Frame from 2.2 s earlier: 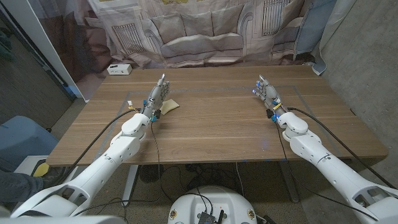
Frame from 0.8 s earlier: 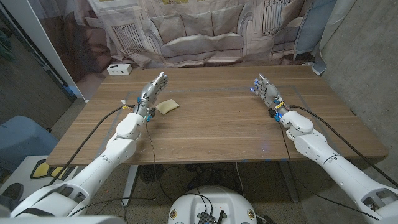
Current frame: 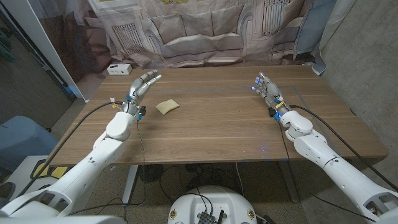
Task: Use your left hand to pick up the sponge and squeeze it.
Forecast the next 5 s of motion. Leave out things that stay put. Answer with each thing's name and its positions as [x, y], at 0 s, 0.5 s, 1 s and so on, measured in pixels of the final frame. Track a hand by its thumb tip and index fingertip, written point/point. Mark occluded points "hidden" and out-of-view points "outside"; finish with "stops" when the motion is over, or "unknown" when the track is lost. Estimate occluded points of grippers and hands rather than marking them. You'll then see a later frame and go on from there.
left robot hand: [161, 76]/[157, 71] [157, 79]/[151, 70] [154, 80]/[147, 70] [152, 82]/[146, 70] [153, 83]/[147, 69] [153, 84]/[150, 69] [153, 87]/[153, 71] [154, 93]/[155, 75] [153, 95]/[159, 79] [152, 98]/[161, 82] [152, 99]/[164, 85]
right robot hand: [261, 73]/[257, 79] [258, 73]/[255, 78] [257, 74]/[255, 80] [256, 75]/[254, 80] [255, 75]/[254, 81] [254, 76]/[253, 82] [252, 77]/[252, 84] [250, 77]/[250, 86] stops

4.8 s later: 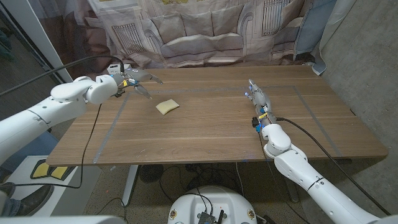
left robot hand: [151, 98]/[163, 83] [154, 101]/[167, 87] [156, 103]/[170, 90] [157, 106]/[172, 94] [158, 108]/[172, 98] [160, 109]/[172, 99] [161, 110]/[173, 101] [162, 110]/[173, 102] [165, 110]/[176, 102] [168, 109]/[177, 102] [169, 109]/[176, 103]
right robot hand: [249, 80]/[249, 88] [250, 81]/[251, 88] [251, 82]/[251, 90] [251, 83]/[251, 91] [252, 84]/[252, 93] [252, 85]/[253, 93] stops

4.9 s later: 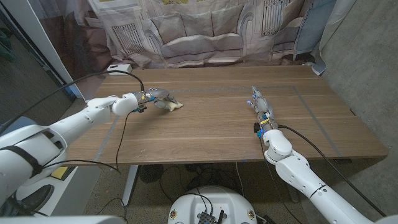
yellow sponge: [173, 105] [171, 105] [170, 101] [171, 97] [171, 94] [170, 94] [167, 96] [167, 96] [169, 97] stops
left robot hand: [170, 109]/[177, 103] [168, 110]/[175, 103] [166, 104]/[173, 98] [166, 99]/[174, 94] [167, 95]/[175, 90] [165, 93]/[173, 93] [163, 93]/[170, 95] [163, 94]/[170, 96] [165, 96]/[173, 95] stops

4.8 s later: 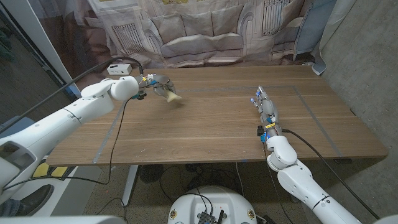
yellow sponge: [172, 96] [169, 100] [165, 104] stops
left robot hand: [168, 96]/[175, 93] [167, 95]/[175, 94] [166, 94]/[174, 94] [166, 95]/[174, 95] [167, 97]/[174, 96] [171, 98]/[175, 95] [174, 96]/[177, 94] [175, 95]/[176, 93] [176, 91]/[179, 90] [178, 88]/[183, 86] [182, 86]/[186, 84]
right robot hand: [259, 86]/[257, 93] [259, 86]/[257, 93] [259, 86]/[256, 93] [259, 86]/[256, 94] [259, 86]/[256, 95] [259, 87]/[256, 95] [259, 88]/[256, 95] [259, 87]/[256, 95] [261, 86]/[258, 93] [265, 85]/[261, 91] [269, 85]/[264, 89]

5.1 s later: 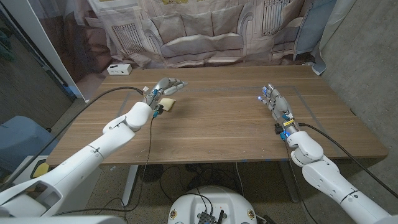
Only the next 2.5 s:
left robot hand: [183, 85]/[187, 83] [184, 82]/[186, 82] [185, 78]/[185, 80] [179, 77]/[180, 82] [173, 76]/[174, 84] [170, 76]/[170, 85]
right robot hand: [270, 85]/[264, 89] [270, 82]/[265, 86] [271, 79]/[266, 83] [266, 78]/[262, 83] [262, 77]/[258, 82] [260, 76]/[256, 82]

